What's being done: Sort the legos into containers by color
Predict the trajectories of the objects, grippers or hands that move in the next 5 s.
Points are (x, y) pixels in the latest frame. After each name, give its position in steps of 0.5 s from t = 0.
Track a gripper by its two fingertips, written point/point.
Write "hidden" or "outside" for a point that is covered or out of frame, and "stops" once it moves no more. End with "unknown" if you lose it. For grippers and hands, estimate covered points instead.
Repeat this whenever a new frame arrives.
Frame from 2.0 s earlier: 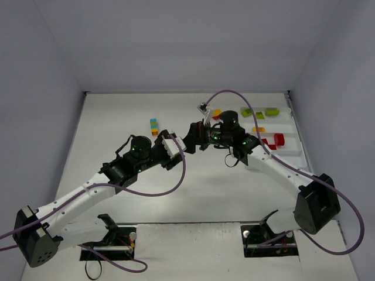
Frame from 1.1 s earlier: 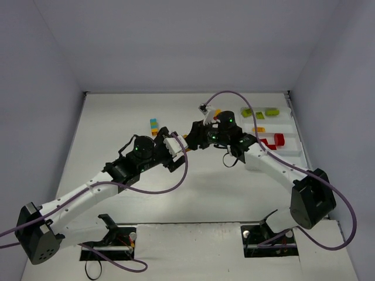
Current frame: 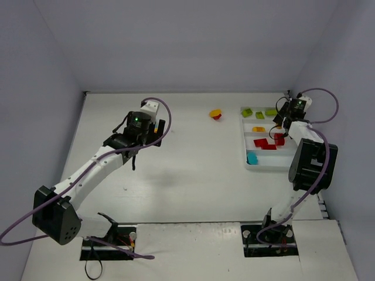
wide yellow lego brick: (215, 113) (215, 113) (215, 113) (215, 113) (215, 113) (215, 113) (215, 113) (210, 112) (190, 113) stops
small rounded red lego: (217, 117) (217, 117) (217, 117) (217, 117) (217, 117) (217, 117) (216, 117) (211, 117) (191, 120) stops
robot's left gripper: (141, 131)/(159, 135) (142, 132)/(159, 136) (142, 133)/(159, 137) (142, 134)/(159, 138) (143, 134)/(160, 138) (143, 136)/(160, 140) (144, 135)/(161, 139) (149, 135)/(165, 139) (164, 129)/(181, 135) (174, 131)/(191, 139) (182, 126)/(198, 134)
robot's right gripper: (277, 119)/(283, 123) (276, 119)/(283, 123) (268, 115)/(277, 120) (219, 106)/(231, 101) (212, 113)/(221, 107) (211, 114)/(218, 110) (212, 112)/(215, 110) (208, 112)/(212, 111) (190, 117)/(193, 117) stops

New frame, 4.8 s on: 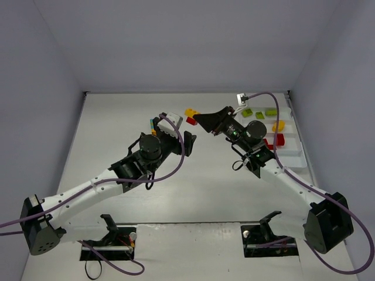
wide yellow lego brick: (192, 113) (192, 114) (193, 116) (198, 115) (220, 112) hidden hidden (250, 127) (250, 127) (250, 127) hidden
small rounded red lego: (192, 121) (191, 122) (191, 124) (189, 131) (183, 138) (170, 133) hidden hidden hidden (169, 140) (169, 146)
robot's left gripper: (178, 127)/(195, 135) (183, 121)/(199, 129) (191, 122)/(197, 124) (192, 126)/(196, 128) (183, 138)/(187, 140) (164, 124)/(168, 125) (161, 134)/(166, 136) (162, 136)/(166, 137) (164, 138)/(168, 139) (169, 139)/(172, 142) (170, 143)/(172, 148)
robot's right gripper: (193, 117)/(195, 116) (193, 118)/(195, 118) (192, 120)/(194, 120) (194, 122)/(196, 122) (217, 114)/(221, 115) (248, 120)/(253, 122) (248, 121)/(253, 122) (247, 124)/(253, 125) (250, 124)/(260, 125) (235, 111)/(244, 111) (191, 134)/(197, 130)

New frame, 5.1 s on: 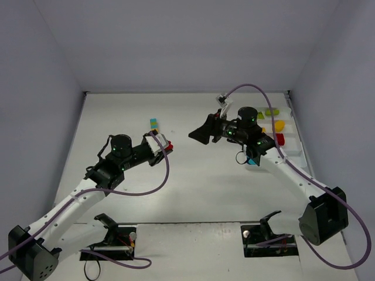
small rounded red lego: (169, 147) (170, 146) hidden hidden hidden hidden (251, 142) stops
small blue lego brick: (153, 121) (153, 121) (153, 121) (153, 121) hidden hidden hidden hidden hidden hidden (166, 117)
robot's left gripper: (170, 143)/(172, 148) (172, 144)/(174, 149) (174, 146)/(176, 151) (171, 139)/(178, 153) (164, 129)/(179, 139) (145, 129)/(163, 132) (138, 128)/(156, 129) (140, 129)/(158, 127) (149, 126)/(160, 125) (151, 127)/(155, 127) (163, 121)/(166, 123)
robot's right gripper: (189, 135)/(195, 131) (176, 146)/(181, 140) (166, 150)/(170, 146) (173, 145)/(176, 143) (258, 132)/(262, 134) (259, 138)/(264, 140) (246, 137)/(254, 140) (242, 124)/(251, 126) (239, 127)/(248, 128) (235, 128)/(244, 129) (220, 128)/(227, 128)

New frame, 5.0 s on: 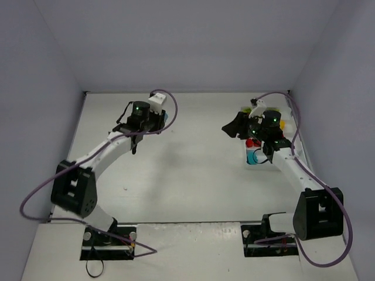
small blue lego brick: (165, 117) (187, 133) (186, 141) (192, 138) (236, 134) (253, 146) (267, 160) hidden hidden hidden hidden
small green lego brick: hidden (183, 135) (182, 143) (184, 142) (183, 143) (183, 143) (182, 142) (183, 144) (183, 144) (184, 144) (212, 127)
robot's left gripper: (160, 123)/(164, 124) (179, 135)/(182, 139) (180, 140)/(182, 145) (180, 142)/(182, 146) (180, 143)/(182, 147) (178, 140)/(180, 144) (178, 139)/(180, 144) (180, 143)/(182, 148) (181, 144)/(183, 149) (182, 144)/(184, 149) (184, 147)/(186, 152)
robot's right gripper: (222, 129)/(229, 128) (193, 131)/(200, 127) (182, 138)/(187, 135) (187, 136)/(189, 135) (234, 127)/(239, 127) (269, 152)/(273, 154) (263, 147)/(274, 154) (208, 138)/(217, 136) (183, 147)/(189, 143) (181, 147)/(184, 145) (216, 125)/(220, 125)

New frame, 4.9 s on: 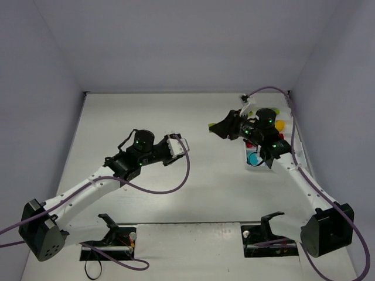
small green lego brick: (212, 127) hidden hidden hidden (251, 115) stops
robot's left gripper: (185, 147)/(186, 151) (184, 147)/(186, 151) (184, 148)/(186, 153) (184, 148)/(186, 153) (183, 144)/(185, 149) (182, 144)/(184, 149) (181, 143)/(183, 148) (181, 143)/(183, 148) (181, 144)/(183, 149) (177, 137)/(184, 154) (179, 139)/(185, 156)
robot's right gripper: (209, 129)/(212, 128) (251, 111)/(255, 112) (256, 108)/(260, 109) (249, 108)/(258, 110) (219, 109)/(227, 108) (187, 138)/(192, 135) (178, 147)/(182, 143) (176, 147)/(179, 144) (176, 147)/(178, 146) (182, 146)/(184, 144) (185, 143)/(187, 142)

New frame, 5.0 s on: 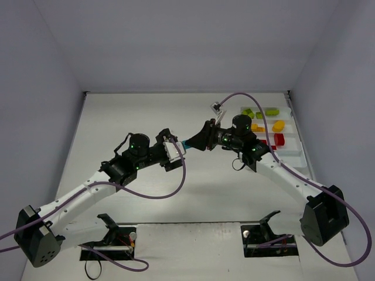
small blue lego brick: (186, 145) (186, 145) (187, 145) (187, 146) (199, 144) hidden hidden (264, 155) hidden hidden hidden
robot's left gripper: (179, 139)/(185, 156) (181, 142)/(185, 153) (182, 142)/(186, 152) (183, 145)/(185, 150) (185, 149)/(186, 154) (184, 149)/(186, 154) (184, 148)/(186, 153) (185, 148)/(186, 153) (186, 147)/(188, 152) (186, 147)/(188, 152) (183, 141)/(188, 156)
robot's right gripper: (185, 143)/(187, 142) (185, 145)/(187, 144) (184, 146)/(186, 144) (183, 146)/(185, 145) (200, 140)/(203, 139) (237, 142)/(242, 142) (267, 152)/(275, 158) (247, 138)/(258, 143) (193, 146)/(201, 143) (180, 150)/(186, 147) (184, 147)/(187, 146)

